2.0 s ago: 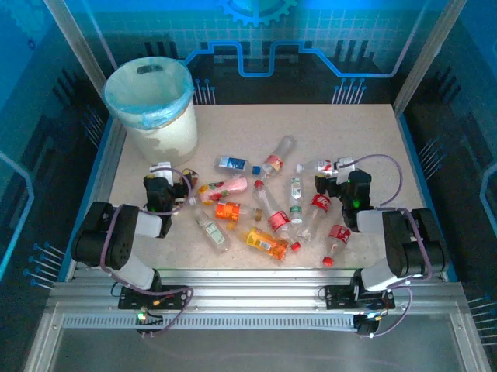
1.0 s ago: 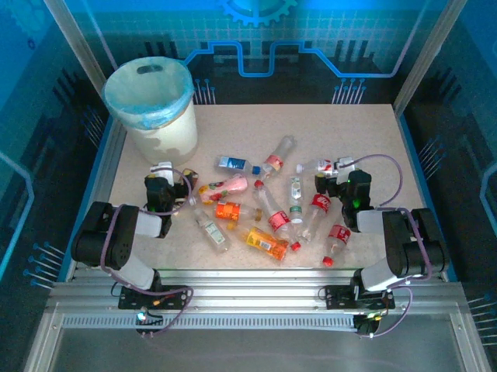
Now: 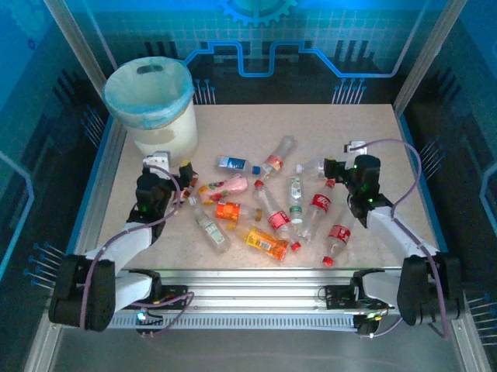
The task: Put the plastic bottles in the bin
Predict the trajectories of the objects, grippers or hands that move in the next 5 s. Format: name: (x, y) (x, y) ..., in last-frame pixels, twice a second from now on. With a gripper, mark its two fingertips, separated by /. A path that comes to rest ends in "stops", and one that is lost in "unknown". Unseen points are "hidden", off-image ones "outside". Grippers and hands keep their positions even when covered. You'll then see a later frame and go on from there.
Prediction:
brown-label coffee bottle: (183, 194) (183, 194) (183, 194) (183, 194) (184, 194) (184, 194) (182, 187) (177, 177) (163, 122) (152, 67) (155, 56)
robot's left gripper: (160, 161)/(185, 161) (194, 151)/(218, 156) (203, 164)/(225, 169) (175, 175)/(198, 175) (178, 181)/(200, 181) (180, 183)/(197, 183) (175, 173)/(191, 173) (169, 164)/(186, 163) (153, 108)/(173, 108) (135, 53)/(154, 49) (142, 48)/(159, 45)
robot's right gripper: (331, 159)/(356, 158) (318, 145)/(340, 146) (300, 159)/(320, 158) (279, 163)/(296, 160) (273, 167)/(290, 163) (270, 169)/(287, 165) (267, 171)/(284, 167) (249, 170)/(263, 161) (222, 142)/(236, 132) (177, 106)/(192, 98) (166, 115)/(180, 109)

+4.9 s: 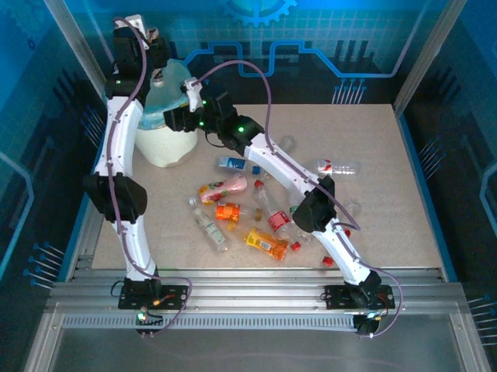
robot's left gripper: (141, 46)/(157, 43) (138, 50)/(163, 45) (138, 56)/(163, 52) (183, 109)/(206, 115) (202, 192)/(222, 193) (189, 204)/(205, 194) (181, 206)/(189, 190) (184, 208)/(189, 192) (191, 209)/(193, 193) (196, 201)/(195, 191) (198, 194)/(196, 188)
robot's right gripper: (165, 114)/(179, 108) (169, 117)/(185, 112) (179, 109)/(197, 103) (226, 132)/(242, 125) (271, 161)/(286, 154) (266, 174)/(279, 168) (263, 174)/(276, 169) (261, 173)/(274, 167) stops

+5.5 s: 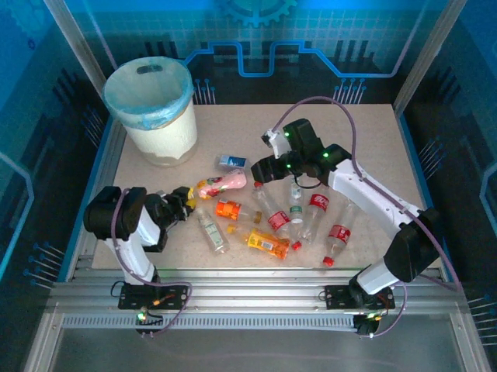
pink fruit-label bottle: (220, 184) (212, 178) (207, 170) (195, 145) (166, 92) (144, 71) (151, 83) (158, 94) hidden hidden hidden
robot's left gripper: (194, 195)/(192, 189) (182, 186)/(182, 180) (172, 177)/(174, 171) (161, 142)/(167, 139) (127, 78)/(136, 74) (111, 57)/(120, 53) (129, 75)/(138, 72) (149, 89)/(157, 88) (145, 90)/(163, 88) (142, 80)/(161, 79) (128, 93)/(154, 93)
robot's right gripper: (253, 173)/(267, 167) (251, 173)/(265, 167) (244, 175)/(258, 168) (232, 155)/(245, 147) (200, 118)/(213, 108) (171, 115)/(185, 108) (166, 124)/(180, 117) (168, 130)/(183, 123) (169, 127)/(184, 120) (171, 127)/(186, 121) (192, 135)/(206, 128)

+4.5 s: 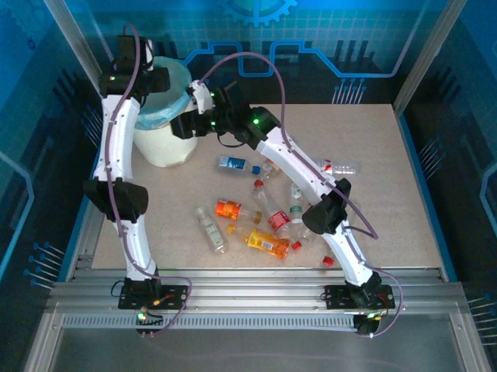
clear bottle with pale label: (212, 231) (212, 231) (212, 231) (212, 231) (212, 231) (211, 231) (207, 228) (196, 214) (189, 198) (182, 175) (163, 126)
robot's left gripper: (142, 80)/(161, 78) (129, 95)/(155, 95) (164, 190)/(184, 188) (188, 220)/(204, 212) (194, 222)/(208, 214) (197, 221)/(209, 213) (197, 217)/(205, 211) (182, 201)/(190, 196) (175, 172)/(185, 168) (172, 150)/(182, 148) (154, 93)/(167, 91)
robot's right gripper: (171, 127)/(186, 121) (193, 135)/(207, 128) (228, 186)/(239, 176) (217, 222)/(226, 207) (218, 232)/(227, 216) (217, 235)/(225, 218) (214, 238)/(222, 221) (204, 227)/(213, 210) (205, 198)/(216, 182) (211, 179)/(223, 163) (194, 142)/(208, 129)

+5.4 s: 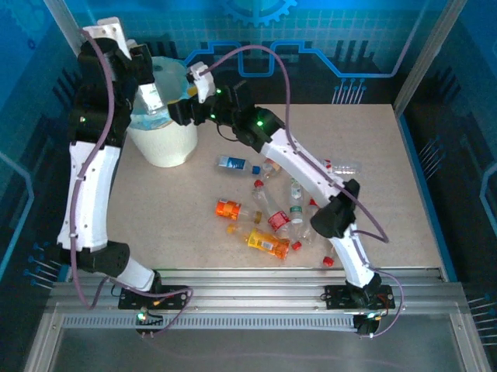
clear bottle with pale label: (148, 87) (145, 74) (149, 95) hidden hidden hidden hidden hidden hidden hidden hidden
robot's left gripper: (124, 52)/(139, 49) (120, 42)/(134, 40) (133, 67)/(145, 67) (137, 81)/(148, 81) (134, 82)/(152, 80) (132, 81)/(150, 79) (128, 78)/(152, 79) (191, 145)/(209, 153) (212, 188)/(228, 194) (210, 207)/(227, 207) (202, 204)/(221, 202)
robot's right gripper: (169, 106)/(187, 94) (163, 113)/(179, 105) (157, 125)/(171, 117) (160, 126)/(174, 117) (161, 128)/(176, 119) (162, 130)/(177, 121) (187, 139)/(200, 125) (225, 188)/(235, 172) (240, 223)/(248, 209) (253, 249)/(262, 233) (259, 253)/(268, 237)

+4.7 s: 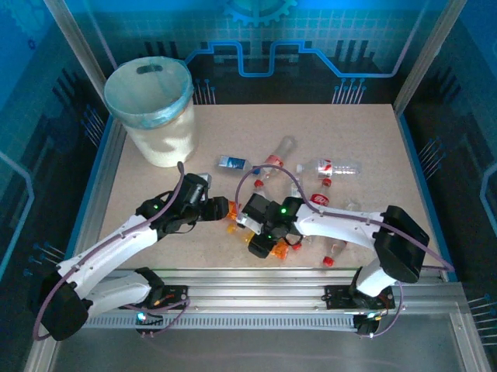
yellow-orange juice bottle: (260, 241) (258, 243) (252, 243) (238, 183) (229, 177) (223, 168) (193, 119) (152, 84) (139, 94) (142, 106) hidden
robot's left gripper: (207, 206)/(225, 206) (200, 203)/(218, 201) (180, 185)/(204, 184) (184, 147)/(206, 145) (203, 152)/(212, 150) (201, 151)/(206, 150) (159, 85)/(166, 84) (117, 46)/(125, 44) (118, 67)/(126, 66) (129, 83)/(136, 83) (125, 98)/(144, 96)
robot's right gripper: (257, 249)/(267, 233) (260, 253)/(268, 239) (254, 252)/(260, 239) (237, 189)/(246, 177) (227, 189)/(236, 177) (224, 194)/(240, 172) (222, 163)/(245, 139) (219, 164)/(240, 140) (219, 172)/(238, 148) (219, 173)/(239, 150) (223, 179)/(243, 156)

